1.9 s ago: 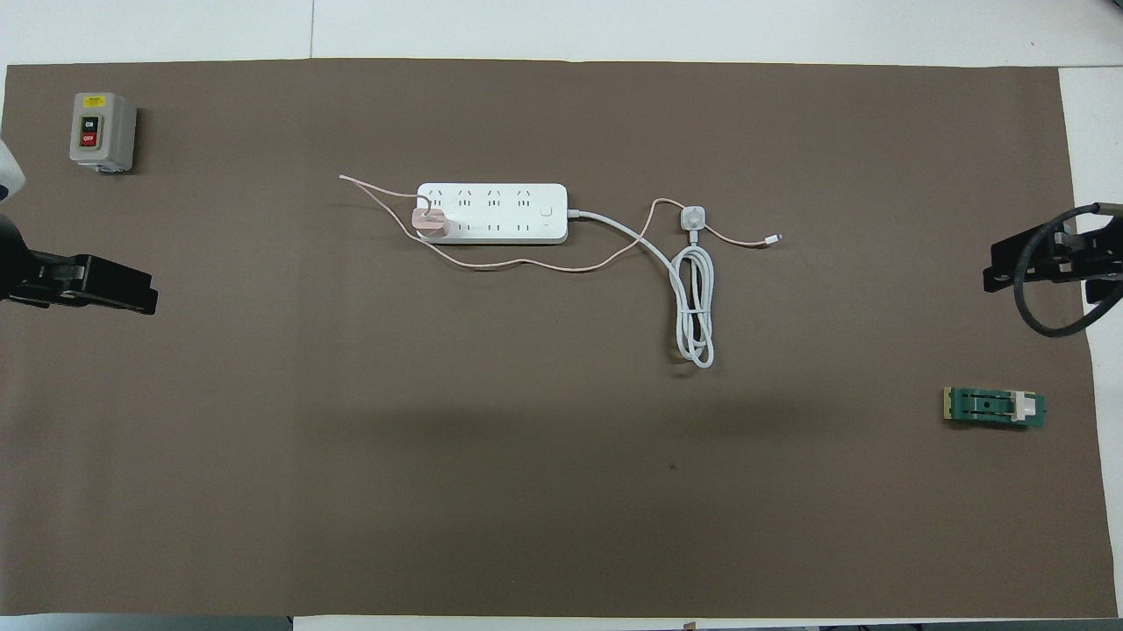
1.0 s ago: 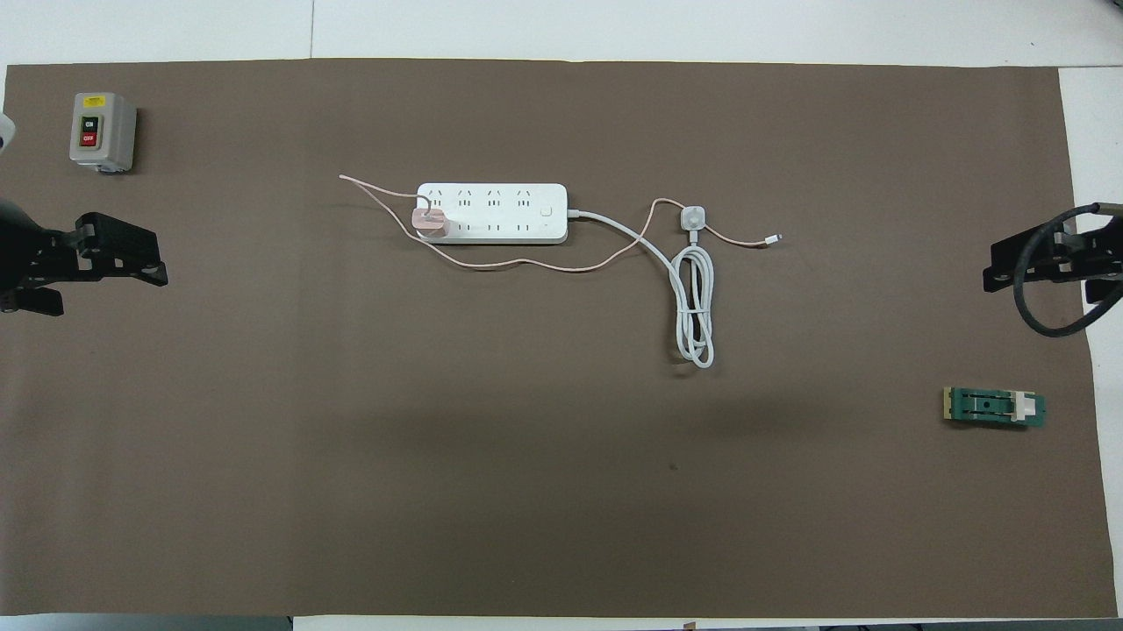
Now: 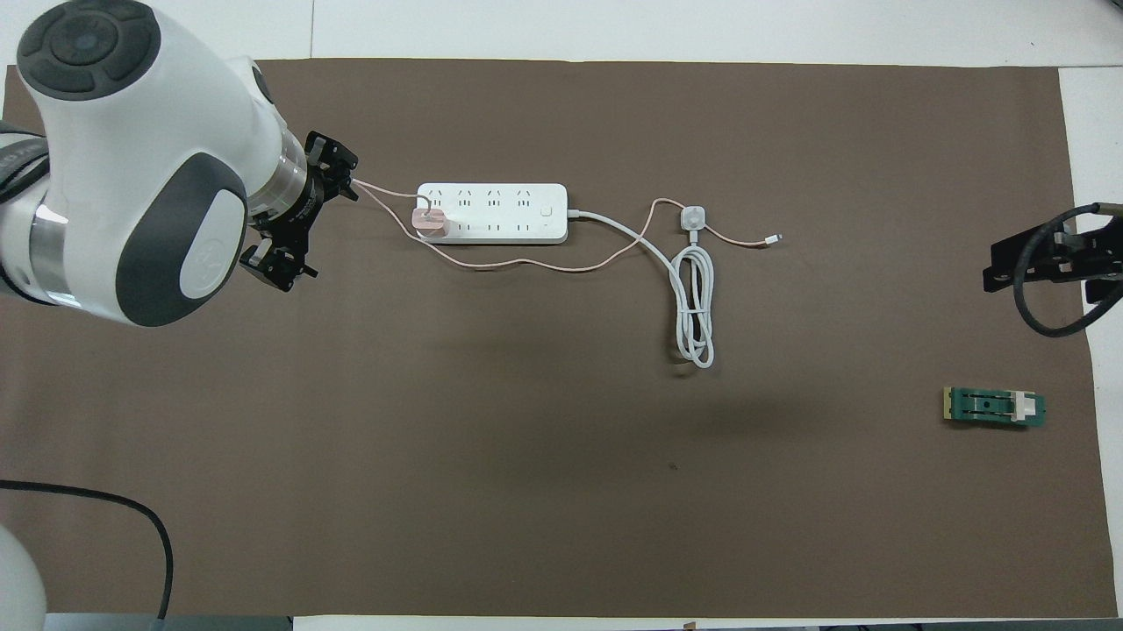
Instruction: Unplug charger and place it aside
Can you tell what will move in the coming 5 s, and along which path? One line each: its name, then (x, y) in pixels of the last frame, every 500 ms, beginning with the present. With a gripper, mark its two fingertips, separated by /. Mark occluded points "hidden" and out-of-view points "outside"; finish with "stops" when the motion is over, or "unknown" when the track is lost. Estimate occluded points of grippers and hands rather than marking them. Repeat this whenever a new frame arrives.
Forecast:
robot's left gripper: (344, 197)/(305, 268) (375, 163)/(361, 234) (416, 163)/(406, 229) (429, 180)/(420, 242) (427, 183)/(419, 244) (428, 181)/(416, 241) (432, 173)/(420, 234) (428, 181)/(417, 240) stops
robot's right gripper: (1089, 292)/(992, 281) (1089, 292)/(992, 281) (1089, 292)/(992, 281) (1089, 292)/(992, 281) (1089, 292)/(992, 281) (1089, 292)/(992, 281) (1089, 292)/(992, 281) (1088, 292)/(992, 281) (1007, 299)/(921, 266) (807, 278)/(771, 201) (671, 252)/(661, 176)

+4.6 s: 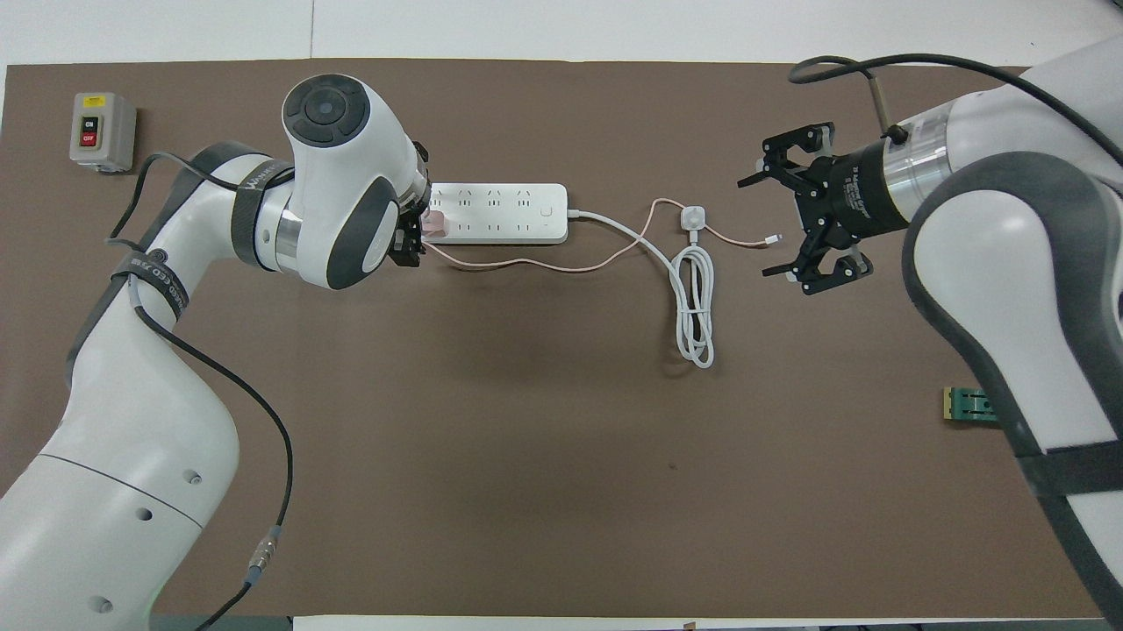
robot's left gripper: (421, 186)/(417, 247) (423, 187)/(419, 248) (427, 191)/(423, 251) (430, 210)/(428, 237) stops
robot's right gripper: (770, 268)/(745, 188) (656, 241)/(649, 168) (608, 222)/(606, 158) (548, 243)/(544, 178) (553, 267)/(544, 206) (558, 267)/(543, 208) (558, 256)/(545, 198) (548, 239)/(539, 179) stops

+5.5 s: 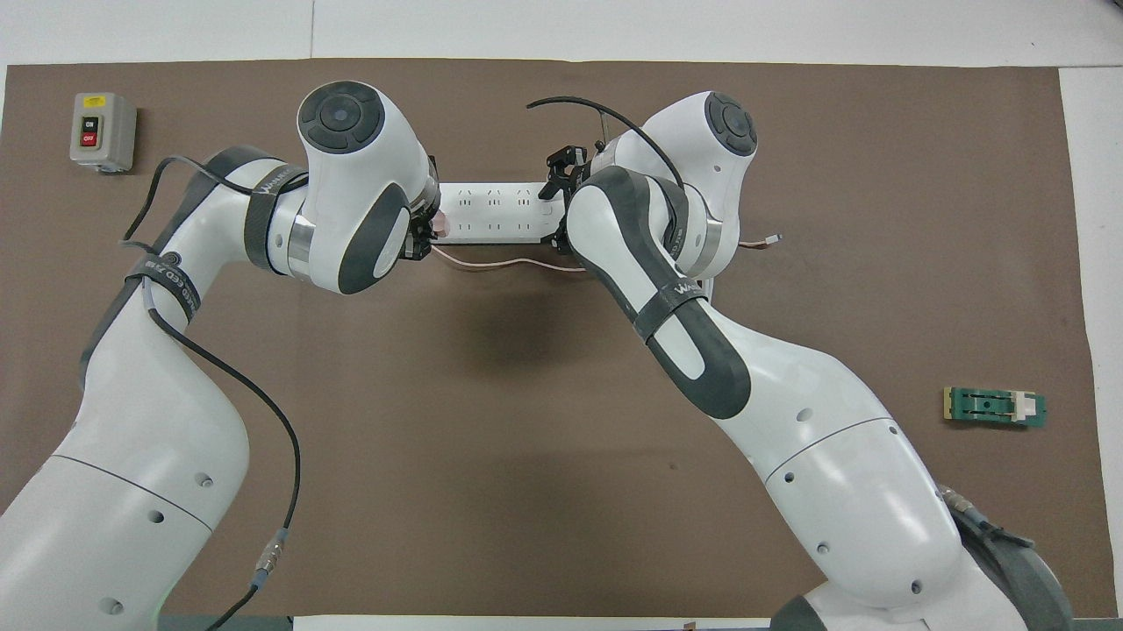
robot's left gripper: (431, 213)/(428, 233) (431, 213)/(428, 233) (431, 213)/(428, 233) (431, 213)/(428, 233) (431, 213)/(428, 233) (431, 213)/(428, 233) (431, 212)/(428, 232) (431, 212)/(428, 232) (431, 212)/(428, 232) (430, 212)/(427, 232) (383, 200)/(382, 222)

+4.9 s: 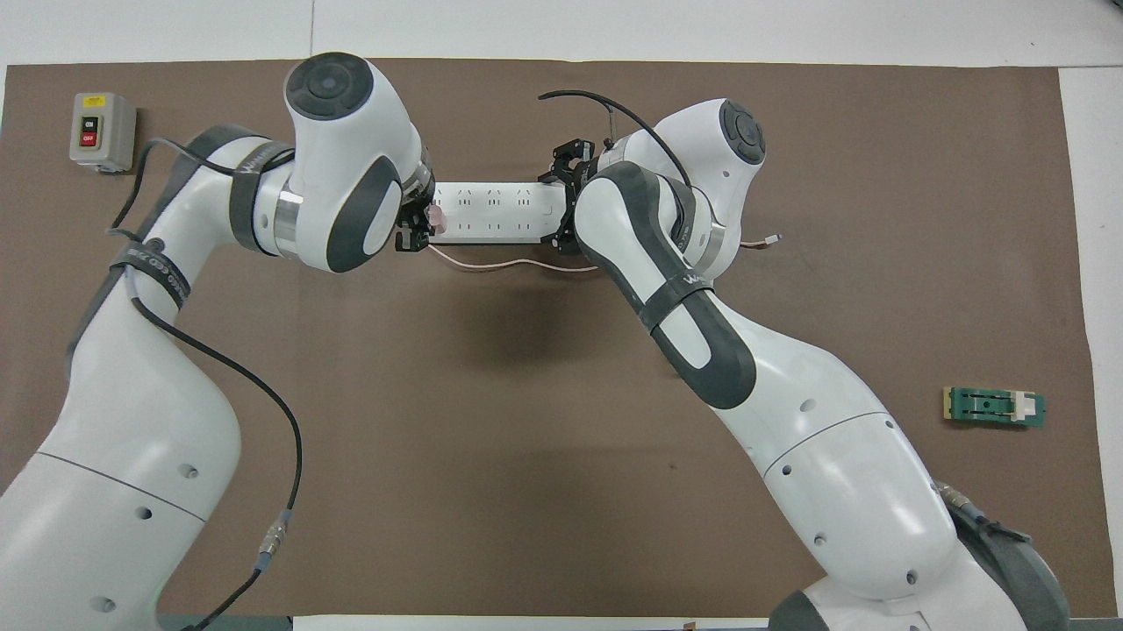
pink charger with cable: (426, 217) (395, 232) (363, 259) (349, 281) (327, 347) (300, 374) (279, 371) stops
robot's left gripper: (381, 198)/(381, 220) (392, 224)/(380, 244) (372, 261)/(351, 272) (335, 351)/(312, 357) (313, 380)/(290, 383) (291, 373)/(226, 381) (226, 359)/(153, 368) (104, 305)/(14, 325) (43, 262)/outside (112, 283)/(7, 296) (140, 296)/(39, 299)
robot's right gripper: (545, 236)/(543, 182) (545, 236)/(543, 182) (546, 235)/(544, 177) (555, 230)/(551, 170) (594, 229)/(577, 169) (702, 238)/(662, 182) (827, 270)/(760, 230) (986, 276)/(902, 257) (1024, 310)/(927, 300) (1036, 316)/(939, 304) (1042, 311)/(946, 306)

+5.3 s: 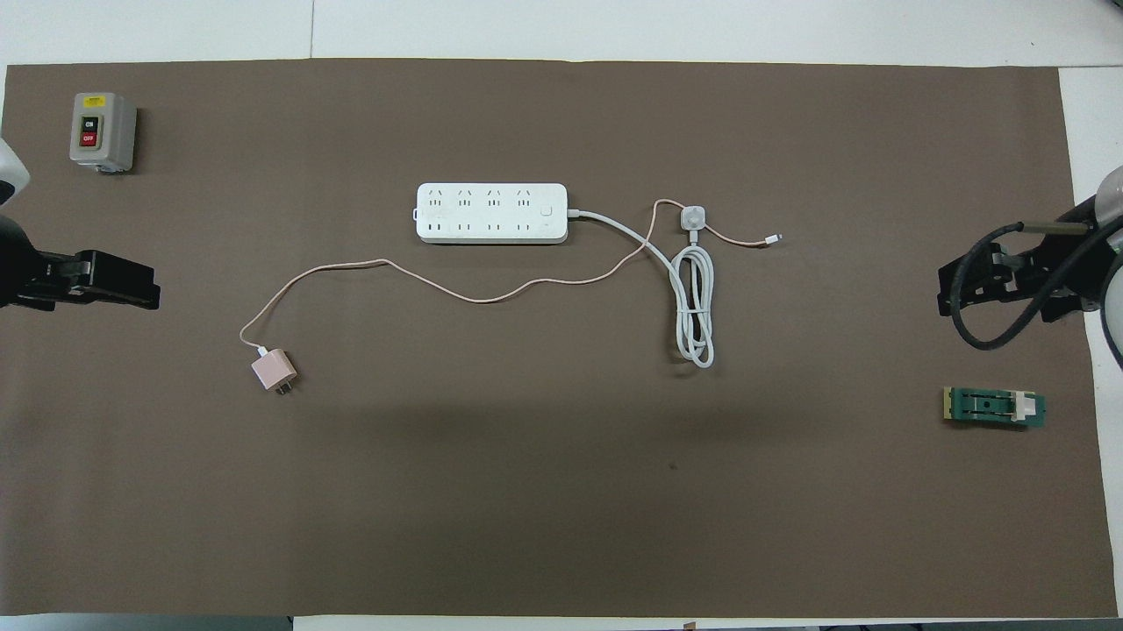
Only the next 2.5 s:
robot's right gripper: (1034, 308)/(939, 302) (1058, 310)/(963, 300) (1076, 303)/(981, 291) (1077, 275)/(983, 264) stops

